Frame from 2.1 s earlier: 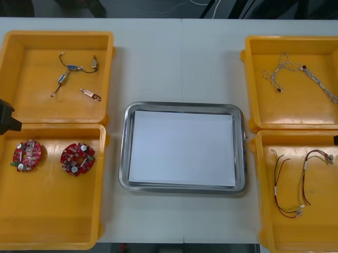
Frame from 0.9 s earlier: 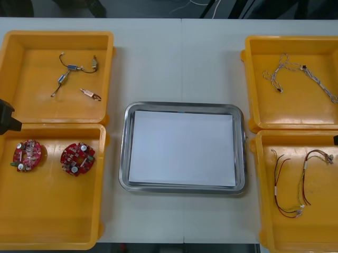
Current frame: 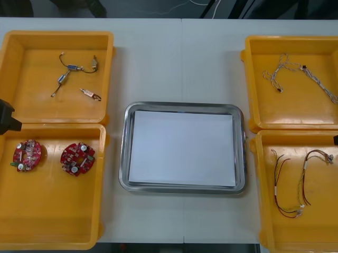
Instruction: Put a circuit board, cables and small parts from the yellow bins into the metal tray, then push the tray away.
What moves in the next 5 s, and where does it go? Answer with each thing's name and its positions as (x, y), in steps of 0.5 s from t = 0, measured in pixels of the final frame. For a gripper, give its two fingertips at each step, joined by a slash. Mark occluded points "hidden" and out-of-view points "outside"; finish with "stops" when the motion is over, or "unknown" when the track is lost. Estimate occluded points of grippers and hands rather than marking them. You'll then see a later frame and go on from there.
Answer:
robot's left gripper: (19, 128)/outside (19, 128)/outside (19, 128)/outside (19, 128)/outside (19, 128)/outside (20, 130)/outside (18, 130)/outside (18, 130)/outside (20, 140)/(3, 137) (21, 152)/(4, 149) (21, 154)/(6, 152)
robot's right gripper: (335, 141)/outside (335, 141)/outside (335, 141)/outside (335, 141)/outside (335, 141)/outside (335, 142)/outside (335, 149)/outside (323, 152)/outside (296, 165)/(315, 166) (288, 185)/(307, 186) (286, 183)/(305, 186)

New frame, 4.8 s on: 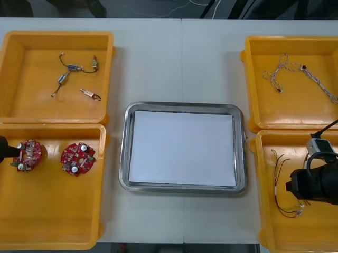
round red circuit board: (27, 155) (27, 155) (27, 155) (27, 155) (27, 155) (27, 155) (27, 155) (28, 156) (30, 157) (32, 157) (36, 165)
red, black and yellow cable: (283, 187) (283, 187) (283, 187) (283, 187) (283, 187) (283, 187) (283, 187) (283, 187) (284, 187) (287, 189) (302, 193)
robot's left gripper: (19, 153)/(3, 151) (25, 159)/(10, 159) (28, 163)/(13, 163) (30, 168)/(15, 168) (31, 166)/(17, 166) (35, 166)/(20, 166) (35, 167)/(21, 167) (32, 167)/(27, 167) (32, 168)/(27, 168) (31, 173)/(27, 173) (37, 177)/(33, 176)
robot's right gripper: (288, 188)/(306, 190) (284, 177)/(302, 180) (278, 182)/(296, 185) (275, 179)/(292, 182) (274, 185)/(292, 188) (271, 185)/(288, 188) (269, 184)/(286, 187) (269, 185)/(285, 189) (269, 186)/(285, 189) (277, 188)/(278, 188) (298, 195)/(299, 195)

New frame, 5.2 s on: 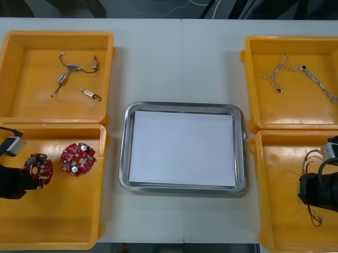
round red circuit board: (38, 171) (40, 180) (42, 184) stops
red, black and yellow cable: (310, 193) (333, 180) (335, 159) (326, 149) (303, 150) (284, 155) (273, 161) (270, 161) stops
robot's left gripper: (36, 185)/(32, 185) (39, 193)/(34, 192) (40, 198)/(36, 197) (45, 198)/(31, 194) (43, 197)/(29, 193) (29, 187)/(15, 183) (15, 179)/outside (6, 160)/outside (7, 148)/outside (7, 152)/outside (15, 154)/outside
robot's right gripper: (306, 193)/(306, 193) (331, 183)/(331, 183) outside (330, 152)/(331, 152) (299, 154)/(300, 154) (285, 160)/(285, 160) (273, 164)/(273, 164) stops

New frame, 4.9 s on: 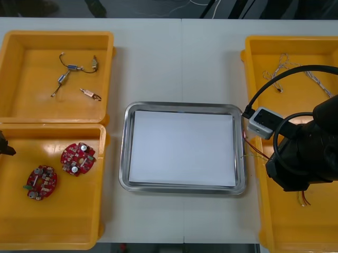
round red circuit board: (42, 182) (42, 182) (42, 182) (42, 182) (42, 182) (42, 182) (42, 182) (41, 190) (42, 190) (36, 194) (42, 179)
robot's left gripper: (13, 154)/outside (23, 157)/(9, 171) (21, 172)/(7, 187) (26, 176)/(13, 191) (24, 179)/(12, 194) (26, 179)/(14, 194) (30, 181)/(18, 196) (25, 188)/(24, 189) (26, 188)/(24, 189) (21, 192)/(19, 194) (1, 181)/outside

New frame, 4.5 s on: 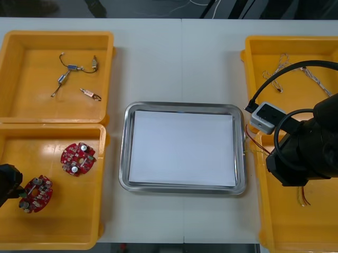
round red circuit board: (36, 194) (42, 179) (48, 163) (64, 149) (96, 145) (132, 149) (150, 160) (152, 159) (152, 163) (155, 164) (156, 164)
robot's left gripper: (21, 192)/(19, 194) (1, 181)/outside (19, 155)/(17, 156) (57, 134)/(55, 135) (92, 127)/(90, 127) (131, 130)/(129, 130) (147, 142)/(145, 142) (150, 141)/(148, 140) (149, 146)/(147, 146) (155, 148)/(143, 147) (157, 147)/(141, 146)

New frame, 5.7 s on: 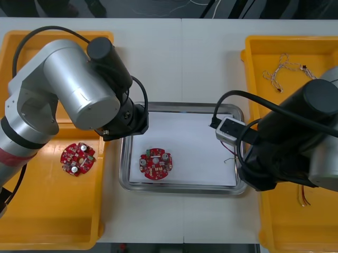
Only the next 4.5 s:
red, black and yellow cable: (244, 160) (212, 150) (208, 149) (207, 153) (205, 160) stops
robot's left gripper: (142, 130)/(124, 132) (121, 110)/(102, 115) (81, 96)/(63, 101) (64, 86)/(45, 91) (75, 77)/(59, 84) (82, 77)/(68, 88) (91, 82)/(80, 93) (96, 89)/(85, 100) (99, 92)/(89, 101) (96, 95)/(93, 98)
robot's right gripper: (249, 164)/(249, 163) (213, 154)/(213, 154) (212, 156)/(212, 156) (208, 151)/(208, 151) (209, 165)/(209, 164) (205, 168)/(206, 162) (204, 168)/(208, 151) (204, 168)/(207, 150) (221, 149)/(226, 131) (235, 107)/(249, 94)

